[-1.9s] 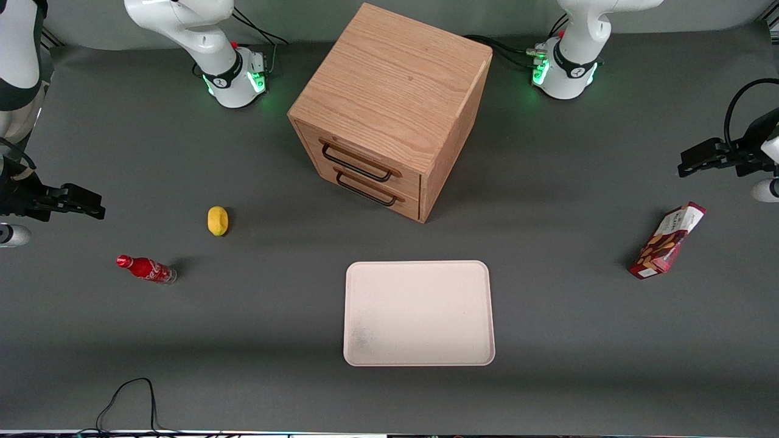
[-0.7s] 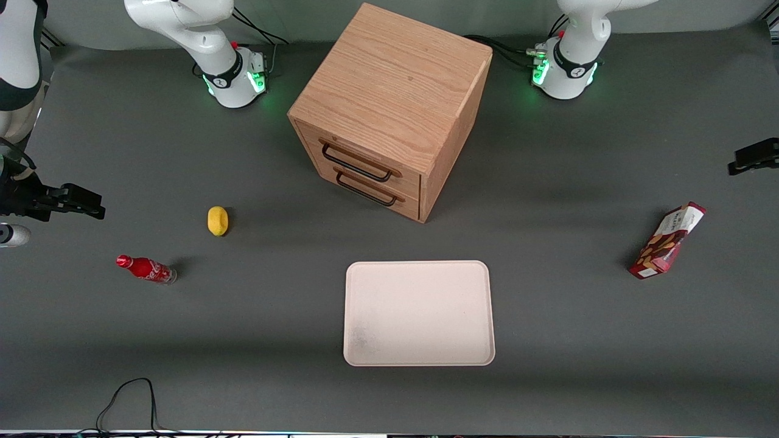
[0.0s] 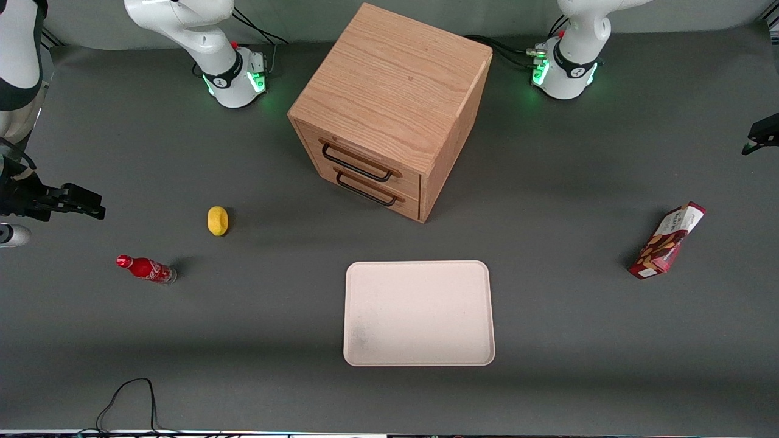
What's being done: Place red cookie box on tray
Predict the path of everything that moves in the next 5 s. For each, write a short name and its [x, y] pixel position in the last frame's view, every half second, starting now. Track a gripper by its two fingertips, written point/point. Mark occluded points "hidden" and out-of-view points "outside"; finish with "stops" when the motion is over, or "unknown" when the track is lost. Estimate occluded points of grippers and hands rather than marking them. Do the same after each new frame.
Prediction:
red cookie box: [667, 241] [667, 241] [667, 241] [667, 241] [667, 241] [672, 239] [683, 235] [693, 230] [738, 214] [760, 202] [676, 212]
gripper: [746, 151]/outside [740, 160]/outside [700, 194]/[735, 220] [667, 215]/[698, 237] [662, 219]/[693, 241] [658, 224]/[683, 243] [664, 233]/[670, 238] [684, 233]/[685, 233] [765, 199]/[766, 199] outside [680, 209]/[681, 210]

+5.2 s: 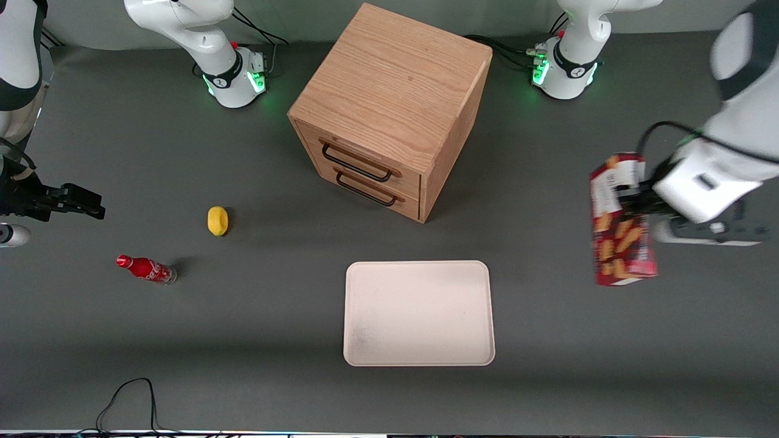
red cookie box: [622, 219] [513, 232] [487, 270] [482, 288] [480, 297] [479, 307] stops
gripper: [625, 217]/[626, 217] [507, 231]/[508, 231] [490, 266]/[491, 266] [477, 297]/[478, 297] [477, 305]/[477, 305] [471, 307]/[485, 306] [467, 297]/[506, 294] [507, 239]/[556, 233] [615, 196]/[672, 195] [659, 201]/[715, 201] [681, 203]/[736, 204]

